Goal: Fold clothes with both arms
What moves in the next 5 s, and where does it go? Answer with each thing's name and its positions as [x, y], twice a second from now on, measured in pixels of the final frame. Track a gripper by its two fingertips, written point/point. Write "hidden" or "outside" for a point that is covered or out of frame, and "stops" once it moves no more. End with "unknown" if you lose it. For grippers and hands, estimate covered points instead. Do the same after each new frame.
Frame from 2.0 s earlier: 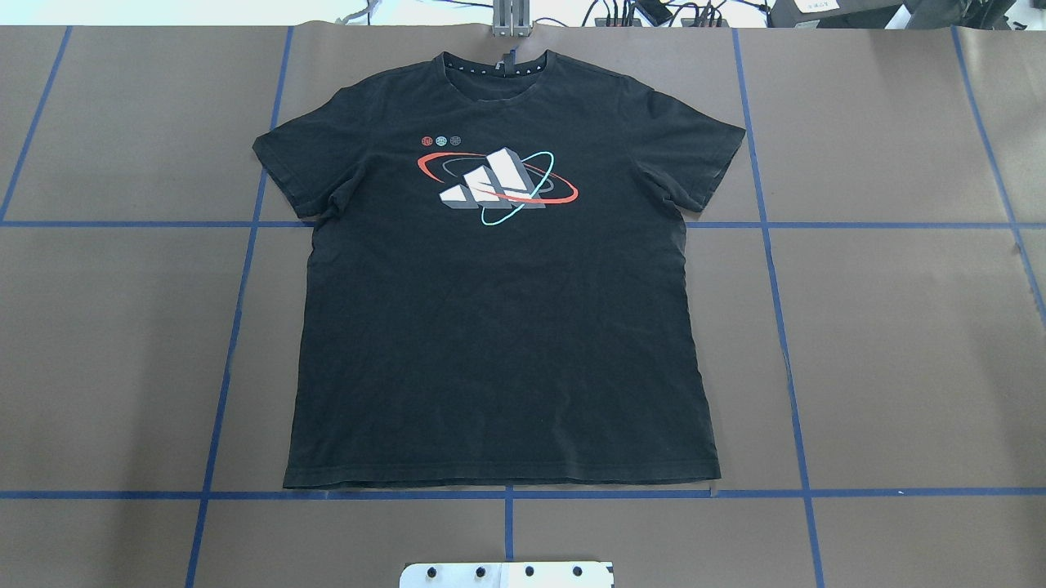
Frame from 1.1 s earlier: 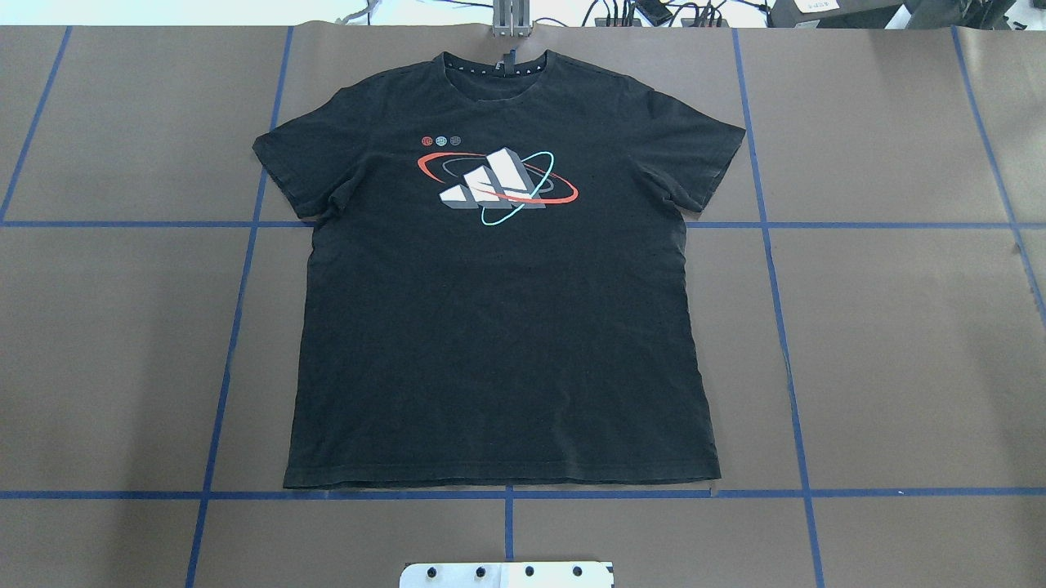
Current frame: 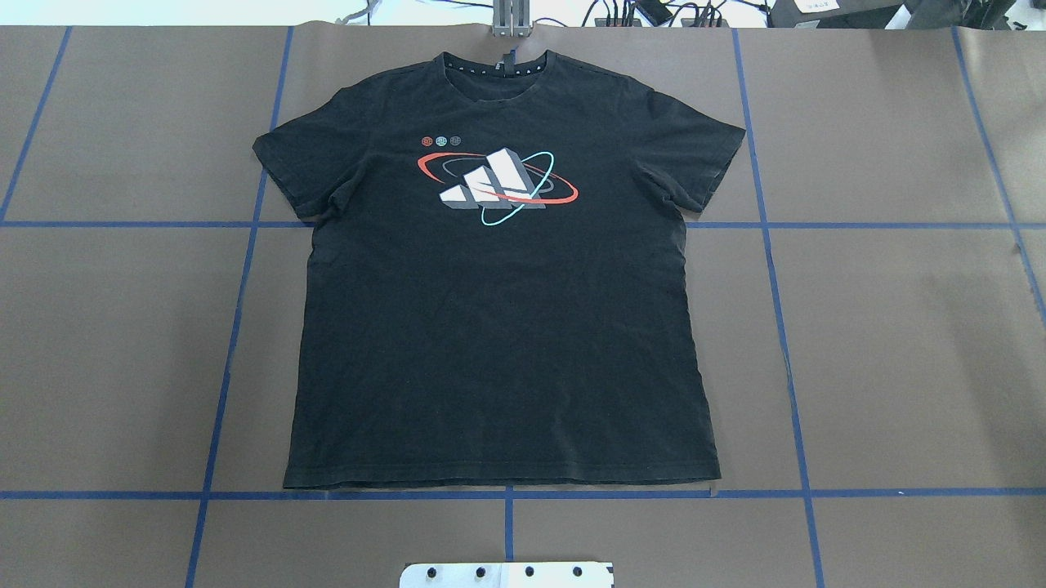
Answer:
robot's left gripper: outside outside outside/[15, 94] outside/[32, 103] outside/[35, 104] stops
robot's right gripper: outside outside [874, 125]/[930, 118] [754, 129]/[805, 128] [718, 138]/[768, 138] [708, 137]/[754, 137] [717, 142]/[752, 141] [732, 140]/[746, 139] [739, 126]/[740, 126] [705, 99]/[707, 99] [623, 108]/[624, 108]

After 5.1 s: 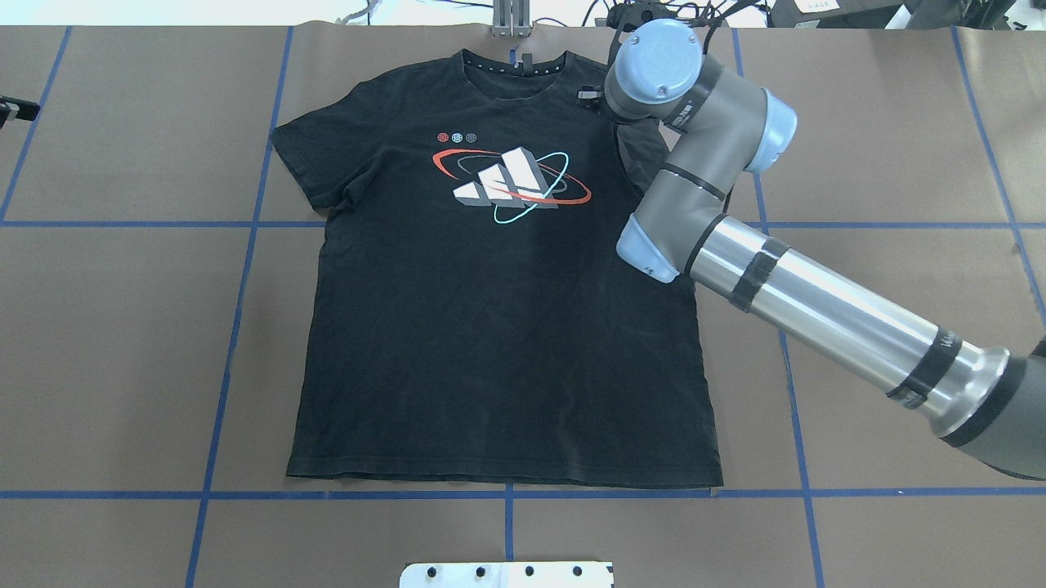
robot's left gripper: outside/[35, 111] outside/[37, 109] outside/[37, 109] [18, 58]/[64, 97] [131, 56]/[182, 84] [219, 96]/[271, 112] [250, 121]/[291, 128] [262, 126]/[292, 131] [272, 129]/[287, 132] [282, 131]/[283, 131] [315, 104]/[315, 104]
robot's right gripper: [613, 112]/[614, 112] [594, 119]/[595, 119] [573, 109]/[590, 114] [573, 92]/[629, 102] [686, 109]/[747, 110] [830, 163]/[892, 152] [901, 195]/[962, 179] stops

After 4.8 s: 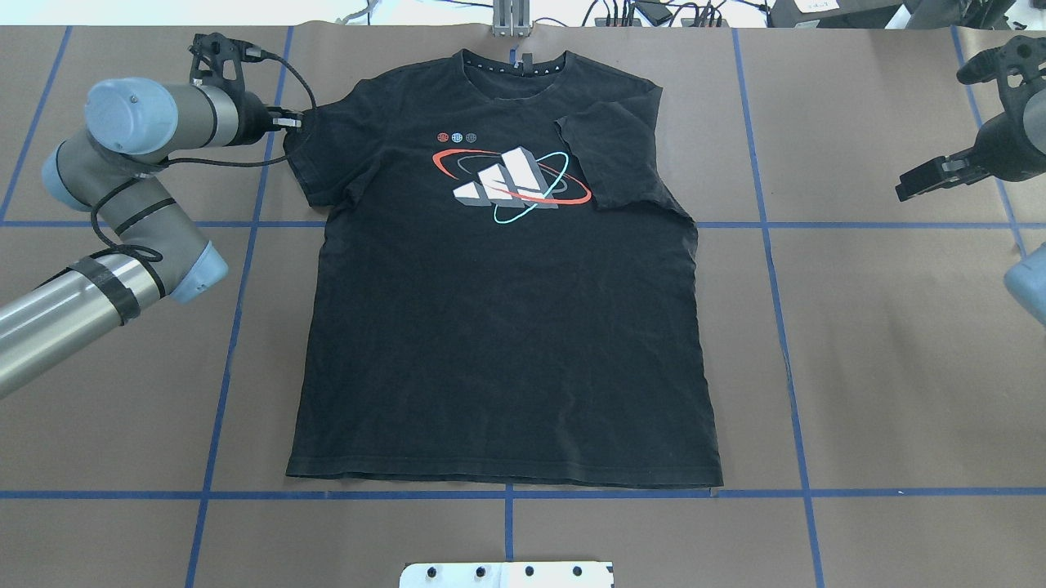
robot's left gripper: [300, 117]/[301, 117] [351, 89]/[352, 89] [437, 117]/[438, 117] [450, 122]/[453, 122] [394, 133]/[436, 139] [345, 181]/[398, 193] [296, 281]/[348, 297] [279, 385]/[332, 399] [276, 442]/[329, 455] [293, 464]/[329, 472] [307, 467]/[316, 469]
robot's right gripper: [901, 194]/[963, 178] [901, 193]/[963, 178] [900, 193]/[962, 178] [899, 193]/[961, 177] [881, 185]/[944, 175] [798, 234]/[863, 231] [738, 337]/[802, 338] [754, 394]/[818, 393] stops

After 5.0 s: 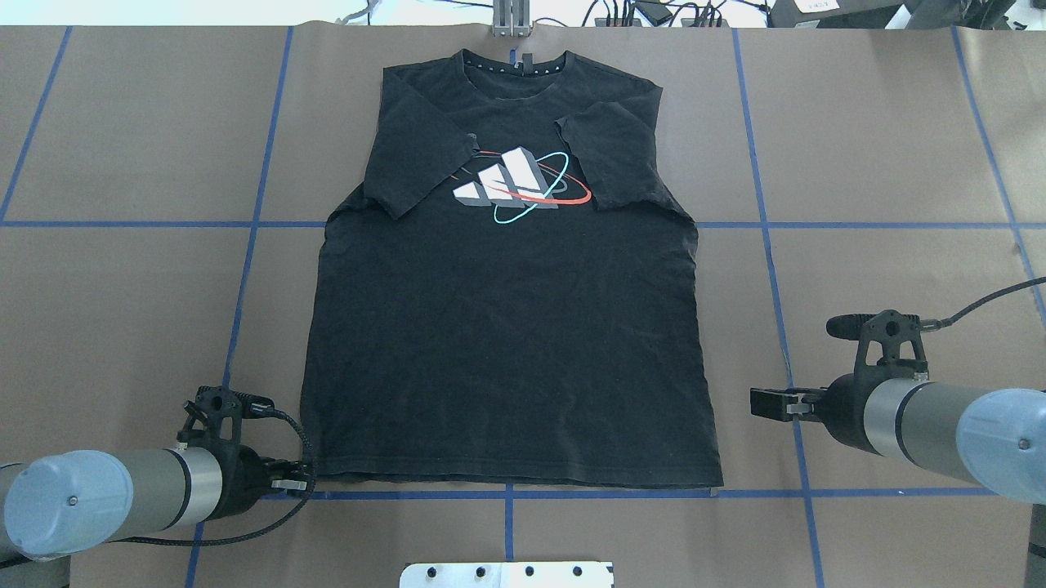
black printed T-shirt: [510, 281] [510, 281] [510, 281] [510, 281] [510, 281] [510, 281] [510, 281] [510, 281] [511, 302] [512, 325] [514, 330]
robot's left gripper: [305, 466]/[317, 469] [309, 466]/[311, 466] [311, 464]/[312, 465] [313, 458]/[314, 459] [314, 455]/[316, 456] [315, 455]/[316, 455] [313, 455]/[315, 455] [315, 454]/[317, 455] [300, 431]/[301, 432] [274, 456]/[276, 457] outside
robot's right gripper: [754, 396]/[818, 394] [752, 400]/[816, 399] [739, 426]/[802, 431] [719, 453]/[776, 463] [690, 459]/[736, 466] [697, 468]/[739, 474] [708, 479]/[723, 480] [712, 480]/[715, 480] [737, 439]/[740, 440] [746, 504]/[748, 504] outside

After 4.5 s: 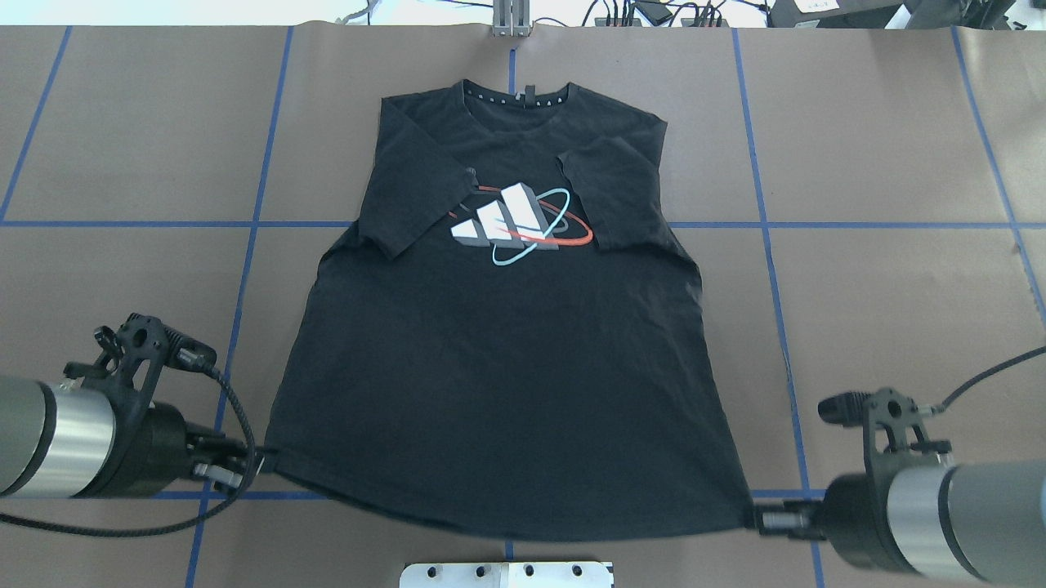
black printed T-shirt: [512, 327] [514, 330] [516, 334] [513, 315] [512, 298] [514, 289] [514, 280] [513, 271] stops
robot's left gripper: [274, 466]/[275, 467] outside [302, 444]/[303, 444] [303, 278]/[305, 279] [317, 211]/[319, 211] [337, 170]/[339, 171] [356, 159]/[357, 159] [349, 156]/[351, 156] [342, 143]/[343, 143] [345, 136]/[350, 137] [322, 137]/[370, 156]
robot's right gripper: [747, 520]/[749, 520] outside [787, 462]/[789, 462] [774, 329]/[776, 330] [726, 262]/[728, 262] [717, 228]/[719, 229] [705, 211]/[707, 211] [715, 214]/[717, 215] [722, 216]/[724, 216] [715, 214]/[728, 217] [698, 194]/[753, 205]

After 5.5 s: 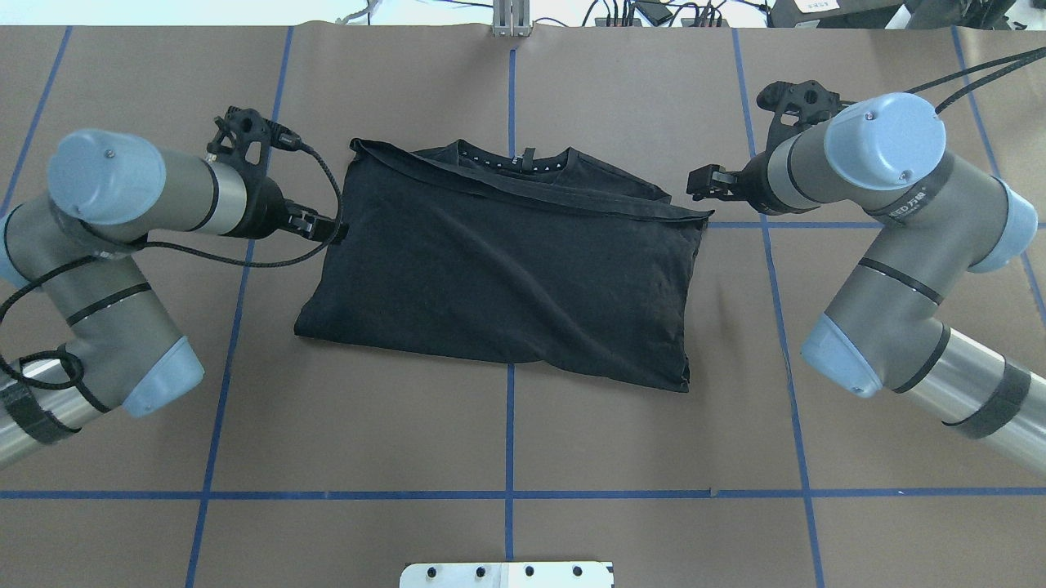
black printed T-shirt: [508, 265] [508, 265] [508, 265] [508, 265] [508, 265] [476, 252] [433, 235] [438, 220] stops
robot's left gripper: [294, 209]/[345, 231] [289, 288]/[336, 306] [295, 307]/[339, 323] [310, 316]/[336, 325] [324, 320]/[325, 321] [281, 274]/[283, 275] [250, 165]/[252, 165] [297, 98]/[301, 101] [267, 103]/[304, 123] [252, 111]/[297, 137] [252, 111]/[297, 136]
robot's right gripper: [697, 195]/[757, 205] [695, 197]/[755, 207] [696, 197]/[756, 208] [696, 197]/[756, 207] [695, 197]/[755, 207] [688, 199]/[748, 209] [677, 205]/[737, 214] [672, 210]/[732, 219] [633, 218]/[692, 228] [568, 223]/[622, 243] [552, 248]/[604, 272]

